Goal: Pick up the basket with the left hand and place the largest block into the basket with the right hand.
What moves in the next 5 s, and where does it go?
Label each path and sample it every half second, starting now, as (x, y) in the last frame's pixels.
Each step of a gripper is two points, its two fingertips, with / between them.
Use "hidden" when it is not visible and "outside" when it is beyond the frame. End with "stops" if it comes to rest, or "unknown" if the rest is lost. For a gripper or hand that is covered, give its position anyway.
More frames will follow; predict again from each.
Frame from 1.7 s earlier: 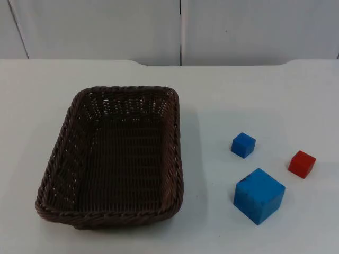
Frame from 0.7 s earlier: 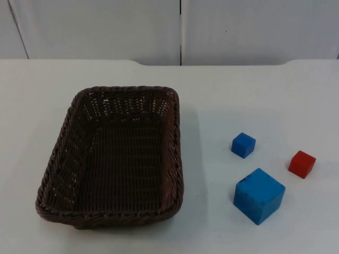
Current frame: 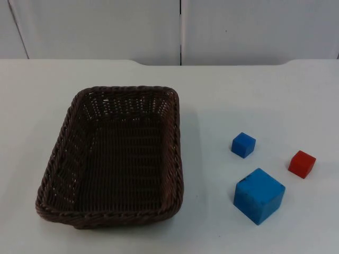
dark brown wicker basket: (114, 156) (114, 156) (114, 156) (114, 156) (114, 156) (114, 156) (114, 156) (114, 157) (114, 148) (106, 120) (107, 137)
robot's left gripper: outside outside/(17, 41) outside/(42, 63) (16, 97)/(65, 80) (36, 121)/(81, 105) (65, 145)/(108, 133) (65, 158)/(105, 148) (80, 160)/(90, 157) (83, 151)/(89, 149) (69, 114)/(76, 111) (66, 126)/(73, 123)

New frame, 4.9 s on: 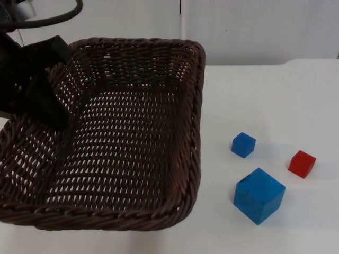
dark brown wicker basket: (108, 132) (101, 155) (94, 177) (96, 188) (97, 188) (97, 187) (97, 187) (97, 187) (97, 186) stops
robot's left gripper: (68, 127)/(75, 124) (43, 147)/(51, 143) (27, 192)/(36, 188) (33, 198)/(42, 194) (33, 197)/(42, 193) (34, 196)/(43, 192) (34, 196)/(43, 192) (34, 196)/(43, 192) (34, 195)/(43, 191) (34, 193)/(43, 189) (34, 192)/(43, 188)
robot's right gripper: outside outside outside outside outside outside outside outside outside (325, 188)/outside (257, 186)/(303, 154)

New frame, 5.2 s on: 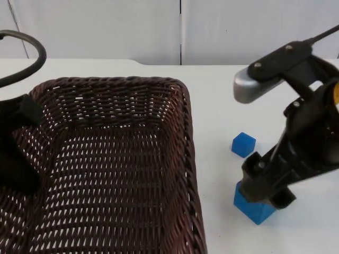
large blue cube: (259, 196) (259, 196) (259, 196) (259, 196) (263, 198) (294, 147) (325, 96) (326, 70) (266, 55) (164, 63) (125, 96)
robot's right gripper: (253, 187)/(296, 153) (251, 193)/(293, 163) (231, 216)/(269, 186) (233, 218)/(266, 193) (246, 212)/(266, 197) (279, 157)/(303, 141) (329, 94)/outside (334, 85)/outside (261, 64)/(289, 46) (134, 60)/(163, 42) (107, 105)/(134, 84)

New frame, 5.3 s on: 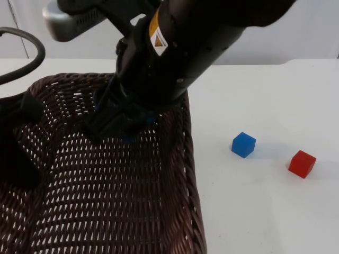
dark brown wicker basket: (97, 180) (97, 182) (96, 182) (96, 180) (95, 172) (105, 163) (131, 166) (137, 163) (135, 167) stops
large blue cube: (126, 108) (129, 124) (129, 123) (129, 121) (126, 112) (132, 102) (154, 110) (155, 115) (151, 123) stops
robot's left gripper: (35, 187)/(43, 183) (35, 188)/(43, 184) (35, 188)/(43, 184) (35, 187)/(43, 183) (35, 186)/(43, 182) (38, 153)/(46, 149) (87, 172)/(94, 169) (104, 164)/(110, 161) (98, 172)/(104, 169) (97, 171)/(102, 167) (85, 178)/(119, 160)
robot's right gripper: (107, 118)/(134, 96) (105, 130)/(146, 96) (121, 56)/(172, 23) (200, 85)/(251, 52) (255, 65)/(305, 33) (257, 62)/(307, 31) (259, 64)/(308, 32) (261, 67)/(310, 34) stops

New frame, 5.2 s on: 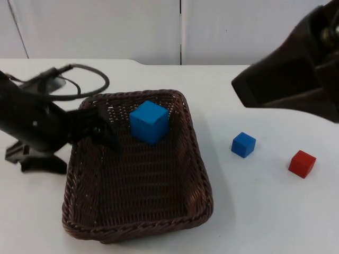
robot's left gripper: (80, 174)/(121, 153) (64, 114)/(108, 98) (48, 84)/(97, 67) (12, 30)/(69, 14) outside outside outside outside outside stops
robot's right gripper: (262, 70)/(310, 33) (272, 42)/(321, 7) outside outside outside outside outside outside outside outside outside

